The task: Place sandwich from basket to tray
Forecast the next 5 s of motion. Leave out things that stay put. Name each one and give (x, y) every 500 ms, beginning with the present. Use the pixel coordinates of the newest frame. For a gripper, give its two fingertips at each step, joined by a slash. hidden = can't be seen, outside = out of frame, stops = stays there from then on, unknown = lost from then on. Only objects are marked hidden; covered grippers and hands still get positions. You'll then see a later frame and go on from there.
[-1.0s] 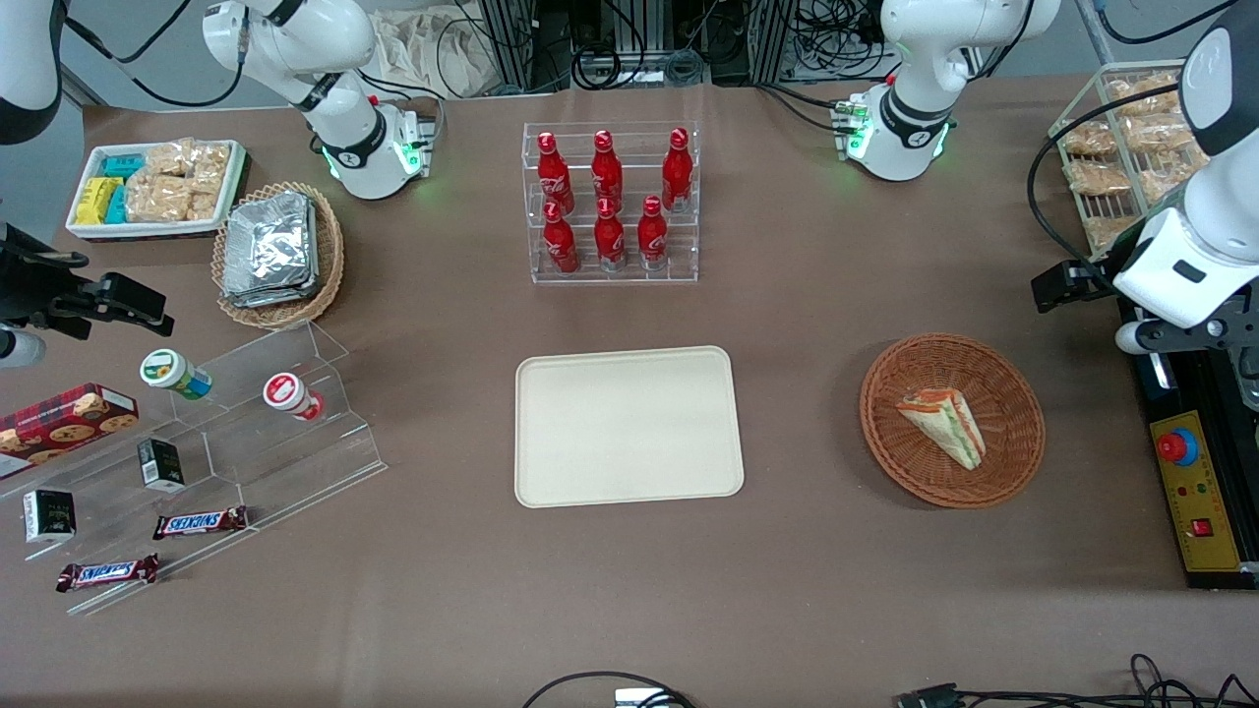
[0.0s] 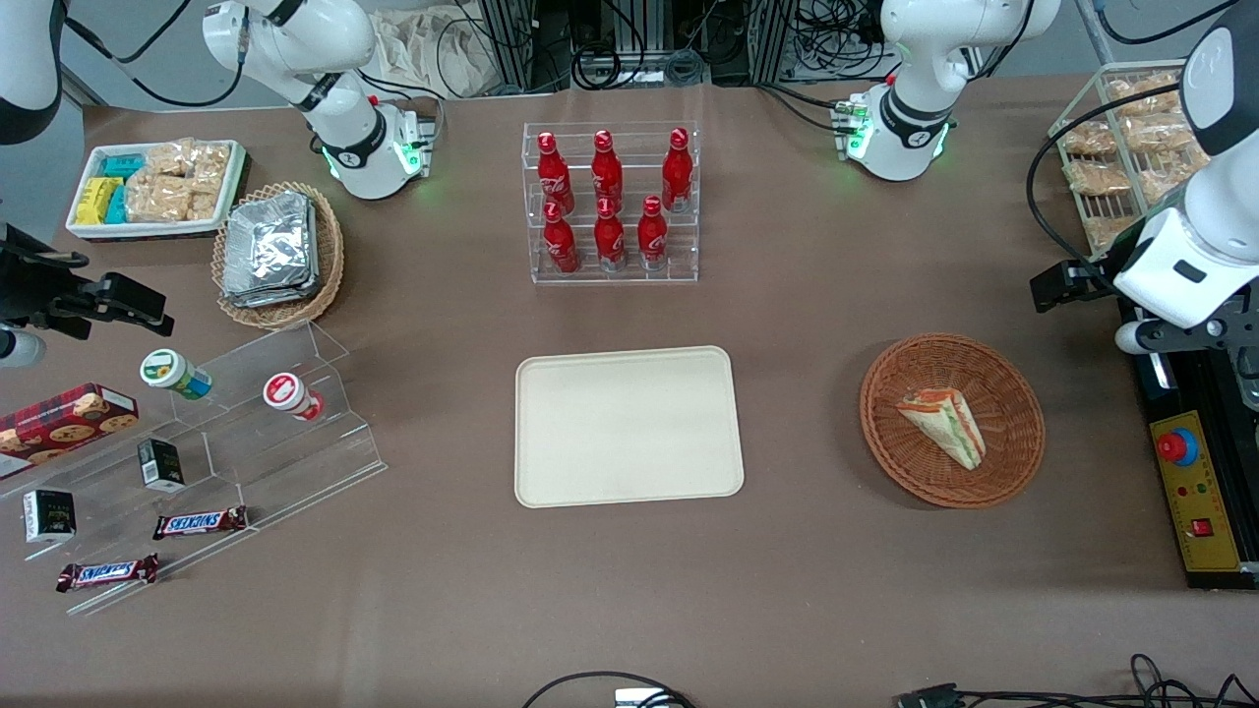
wrapped triangular sandwich: (944, 425) (944, 425) (944, 425) (944, 425) (944, 425) (944, 425) (944, 425) (945, 424) (919, 424) (875, 419) (769, 425)
gripper: (1042, 305)/(1123, 296) (1030, 330)/(1096, 301) (991, 384)/(1041, 344) (979, 417)/(1024, 378) (967, 436)/(1009, 398) (946, 442)/(985, 406) (931, 438)/(968, 404) (930, 428)/(949, 411) (938, 428)/(949, 420) (867, 418)/(881, 413) (753, 424)/(769, 423)

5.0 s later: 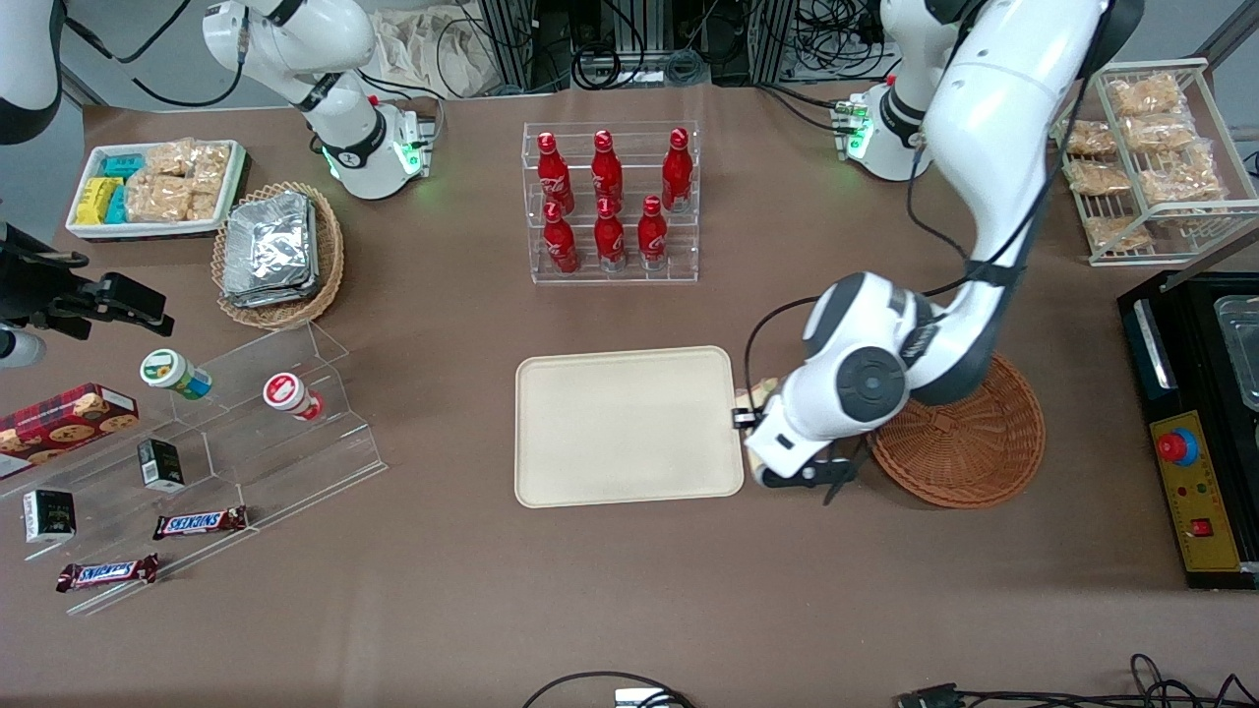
wrapped triangular sandwich: (767, 425) hidden (706, 442) stops
gripper: (752, 424)/(768, 423) (707, 422)/(724, 423) (692, 416)/(730, 418) (688, 427)/(742, 429) (774, 431)/(836, 425) (882, 378)/(955, 374) (965, 320)/(1048, 318) (973, 315)/(1054, 312) (989, 305)/(1071, 298) (1017, 285)/(1098, 274) (1038, 280)/(1119, 278)

